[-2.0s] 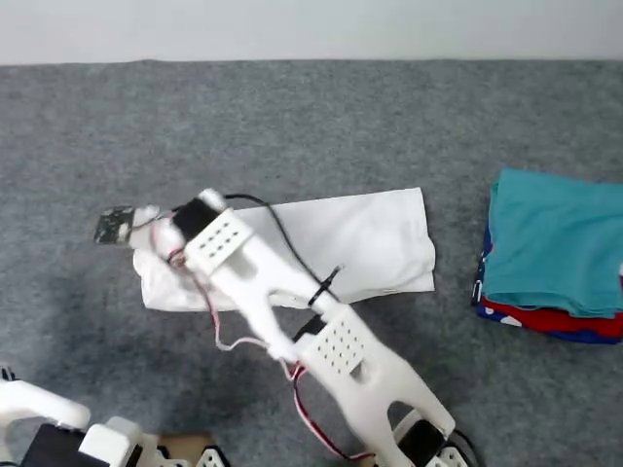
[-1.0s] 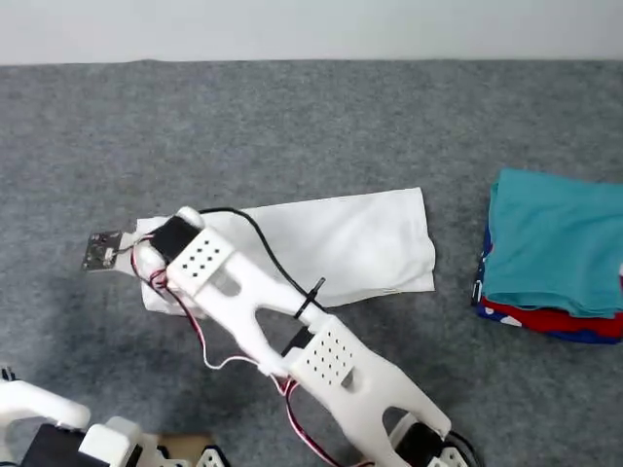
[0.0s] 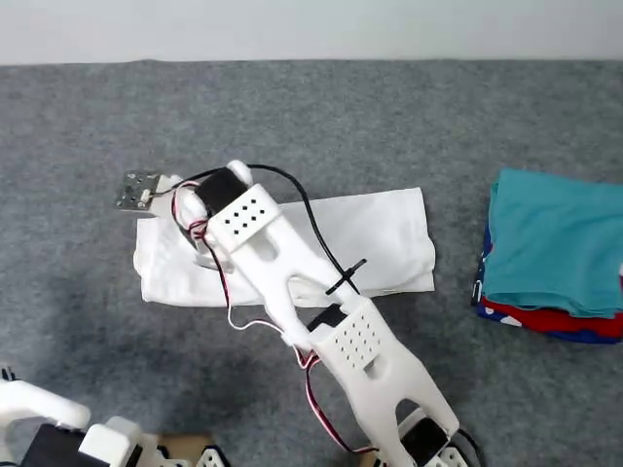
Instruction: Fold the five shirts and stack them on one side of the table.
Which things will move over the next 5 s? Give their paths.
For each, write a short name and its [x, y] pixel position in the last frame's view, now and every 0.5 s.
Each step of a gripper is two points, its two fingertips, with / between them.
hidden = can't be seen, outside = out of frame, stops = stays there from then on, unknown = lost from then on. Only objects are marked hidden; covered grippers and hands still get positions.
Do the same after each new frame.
white shirt: [290, 250] [293, 249] [293, 249] [293, 249] [293, 249] [289, 249] [278, 248] [262, 246] [230, 241] [218, 245] [218, 249]
right gripper: [237, 263]/[220, 257] [267, 256]/[259, 250] [341, 233]/[332, 217] [407, 230]/[402, 204] [405, 244]/[403, 224] [392, 238]/[389, 229] [371, 219]/[367, 211] [330, 210]/[325, 203] [234, 226]/[228, 220] [183, 248]/[171, 240] [203, 225]/[186, 213]

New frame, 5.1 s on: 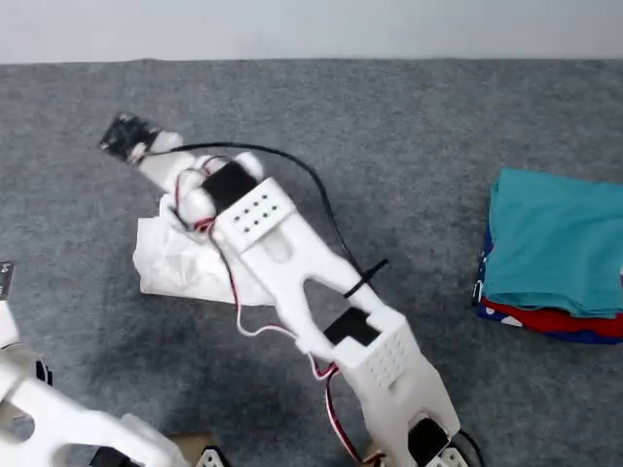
right gripper: [212, 214]/[195, 200] [206, 261]/[189, 249] [186, 243]/[167, 233] [200, 265]/[181, 256] [166, 288]/[147, 282] [172, 255]/[154, 247] [176, 270]/[158, 264] [168, 279]/[154, 275] [178, 261]/[170, 258] [173, 294]/[156, 290] [185, 257]/[176, 253]

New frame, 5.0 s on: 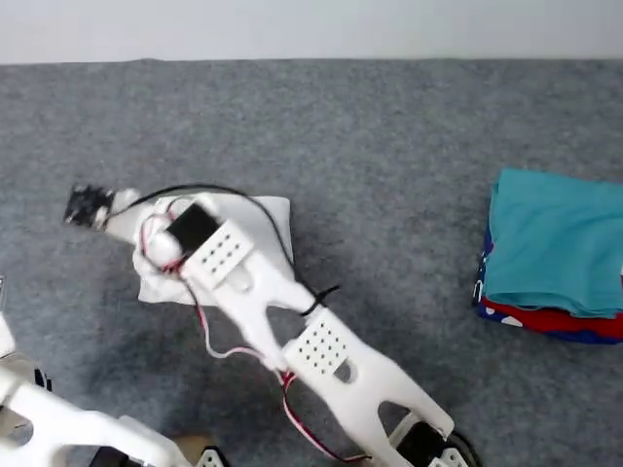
left gripper: outside outside outside [106, 262]/[113, 247] [145, 244]/[152, 229] [154, 247]/[161, 233] [137, 252]/[142, 240] [125, 254]/[131, 242] [134, 256]/[138, 247] [138, 259]/[142, 250] [134, 262]/[140, 250]
right gripper: [185, 257]/[176, 253] [207, 237]/[197, 232] [229, 217]/[219, 211] [260, 190]/[248, 182] [321, 142]/[309, 127] [364, 126]/[353, 110] [371, 121]/[361, 104] [371, 121]/[361, 104] [371, 121]/[361, 104] [369, 123]/[359, 107] [363, 129]/[353, 113]

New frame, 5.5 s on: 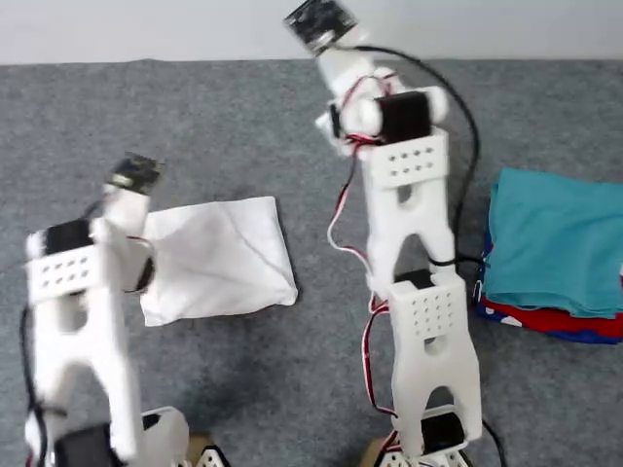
right gripper: [357, 135]/[347, 119] [278, 202]/[264, 186] [230, 239]/[216, 223] [231, 237]/[221, 226] [219, 251]/[212, 245] [179, 281]/[171, 277] [164, 289]/[154, 285] [166, 280]/[152, 274] [174, 272]/[158, 264] [204, 272]/[191, 256] [235, 272]/[224, 247]

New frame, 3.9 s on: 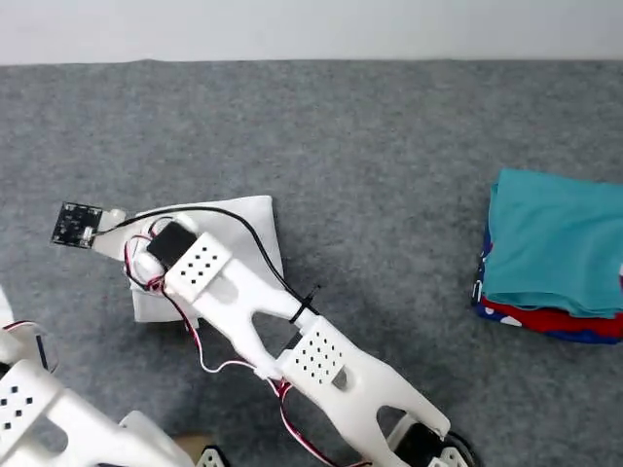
white shirt: [207, 261] [207, 261] [207, 261] [208, 261] [209, 262] [209, 263] [213, 265] [257, 249] [334, 222] [333, 217] [333, 217]
right gripper: [167, 272]/[151, 266] [198, 272]/[184, 257] [229, 272]/[218, 249] [246, 275]/[237, 248] [245, 285]/[234, 258] [241, 292]/[234, 274] [244, 296]/[240, 286] [306, 260]/[301, 252] [394, 206]/[384, 201] [384, 202]/[369, 193] [353, 212]/[338, 193]

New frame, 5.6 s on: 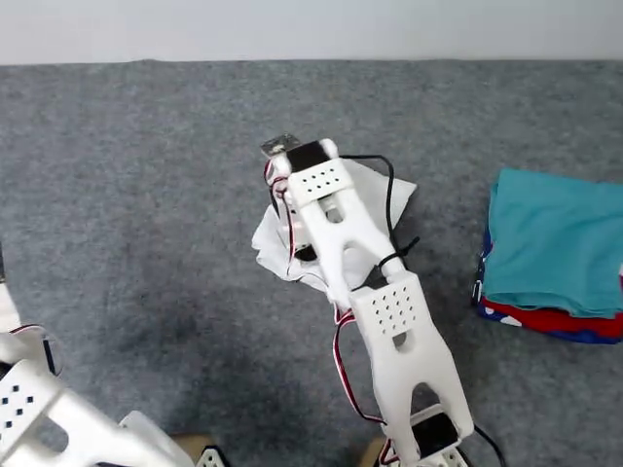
white shirt: [333, 219] [330, 224] [328, 229] [328, 229] [328, 229] [330, 226] [346, 216] [401, 207] [485, 211] [537, 223] [548, 226]
right gripper: [314, 270]/[306, 245] [312, 249]/[306, 224] [310, 229]/[308, 204] [316, 227]/[327, 196] [318, 233]/[331, 199] [327, 226]/[337, 203] [353, 213]/[356, 203] [407, 204]/[408, 195] [491, 208]/[491, 200] [548, 218]/[550, 209] [565, 220]/[567, 211]

